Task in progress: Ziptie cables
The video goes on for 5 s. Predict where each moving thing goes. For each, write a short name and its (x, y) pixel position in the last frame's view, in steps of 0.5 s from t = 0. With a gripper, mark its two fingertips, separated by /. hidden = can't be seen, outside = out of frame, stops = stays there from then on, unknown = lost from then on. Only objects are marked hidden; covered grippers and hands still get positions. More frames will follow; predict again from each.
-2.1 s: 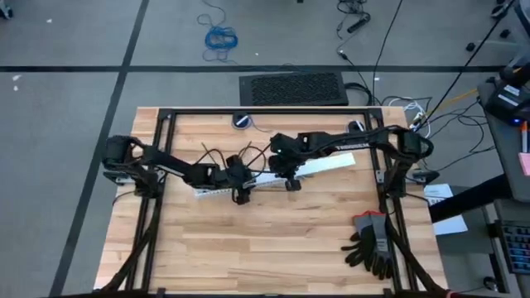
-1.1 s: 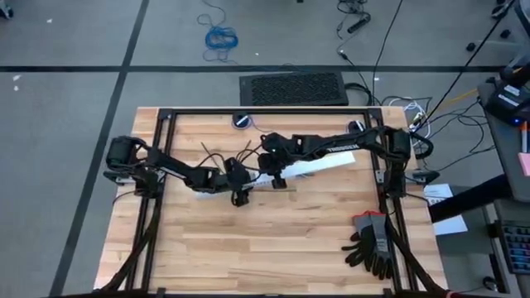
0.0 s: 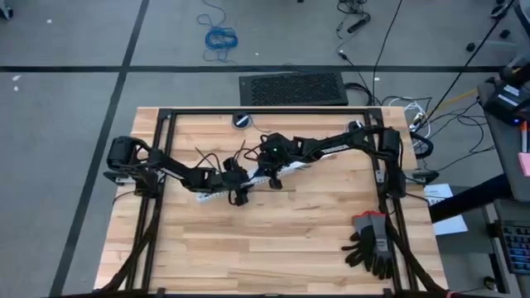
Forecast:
black zip tie: (209, 161) (214, 158) (214, 158) (215, 158) (215, 157) (215, 157) (214, 157) (214, 156) (214, 156) stops

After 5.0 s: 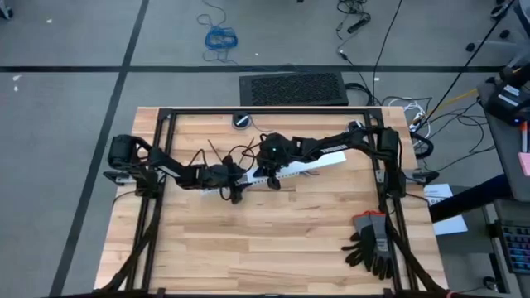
left gripper: (252, 184)/(248, 170) (251, 184)/(247, 169) (243, 183)/(239, 167) (245, 183)/(241, 168) (245, 184)/(241, 170) (246, 185)/(242, 171) (246, 186)/(242, 172) (243, 186)/(240, 173) (242, 187)/(239, 175) (242, 187)/(239, 178) (243, 187)/(239, 180)
right gripper: (253, 176)/(253, 173) (252, 176)/(253, 173) (252, 176)/(253, 173) (252, 176)/(253, 173) (250, 177)/(251, 174) (244, 179)/(245, 176) (241, 181)/(242, 177) (242, 184)/(242, 180) (243, 183)/(244, 179) (249, 176)/(250, 172) (252, 173)/(252, 169)

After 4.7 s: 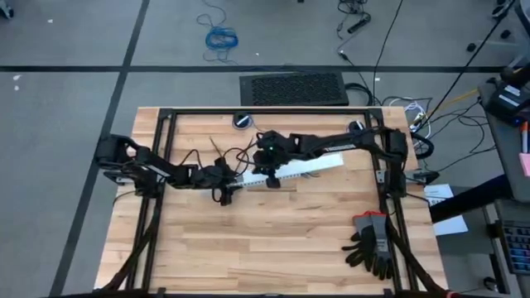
left gripper: (243, 187)/(239, 180) (243, 187)/(239, 180) (243, 187)/(239, 180) (243, 187)/(239, 180) (242, 187)/(239, 180) (240, 186)/(237, 176) (238, 185)/(234, 170) (236, 185)/(233, 170) (234, 185)/(231, 170) (234, 188)/(231, 172) (235, 191)/(233, 174)
right gripper: (252, 173)/(253, 169) (251, 173)/(252, 169) (251, 173)/(252, 169) (251, 173)/(252, 170) (248, 176)/(249, 173) (241, 178)/(242, 175) stops

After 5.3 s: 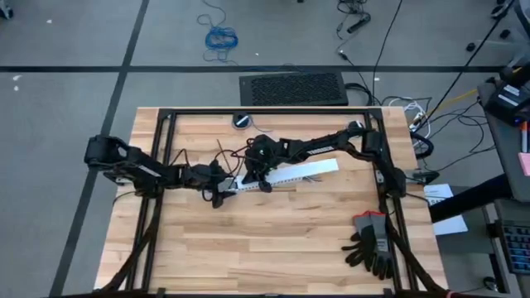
black zip tie: (224, 156) (225, 160) (225, 163) (228, 164) (228, 165) (227, 164) (227, 164) (228, 164) (230, 164) (233, 163) (237, 162)

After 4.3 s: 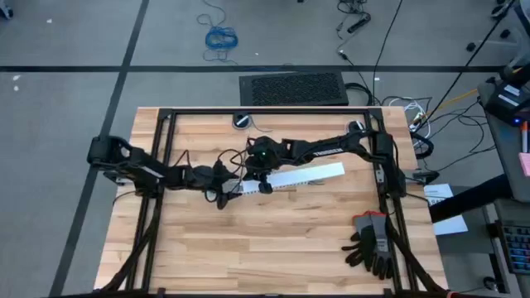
black zip tie: (232, 164) (235, 162) (239, 161) stops
black zip tie: (246, 156) (248, 157) (250, 158) (253, 159) (251, 160) (250, 160) (250, 162) (250, 163) (251, 164) (254, 163) (255, 162)
left gripper: (242, 194)/(239, 176) (243, 193)/(241, 177) (245, 193)/(242, 178) (247, 193)/(243, 179) (245, 193)/(242, 178) (244, 193)/(241, 178) (239, 196)/(237, 183) (241, 196)/(237, 186) (238, 199)/(235, 192) stops
right gripper: (242, 180)/(243, 174) (245, 181)/(245, 174) (247, 182)/(248, 175) (250, 183)/(250, 175) (246, 185)/(246, 178) (242, 187)/(243, 180) (240, 185)/(241, 179) (241, 175)/(242, 170) (254, 171)/(255, 167) (265, 175)/(266, 172) (266, 178)/(267, 175)

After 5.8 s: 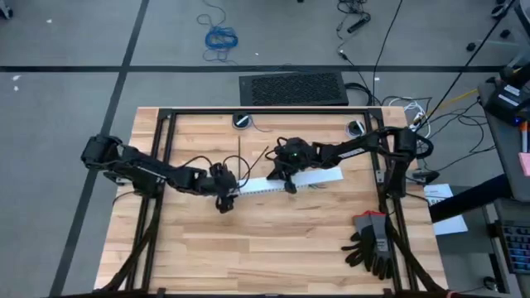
white slotted cable duct: (276, 183) (273, 180) (270, 178) (267, 177) stops
right gripper: (266, 179)/(267, 175) (259, 187)/(260, 183) (248, 186)/(249, 182) (237, 186)/(237, 181) (234, 186)/(235, 182) (233, 187)/(234, 183) (233, 188)/(234, 184) (232, 188)/(233, 184) (231, 189)/(232, 185) (232, 187)/(233, 183) (238, 184)/(238, 180)

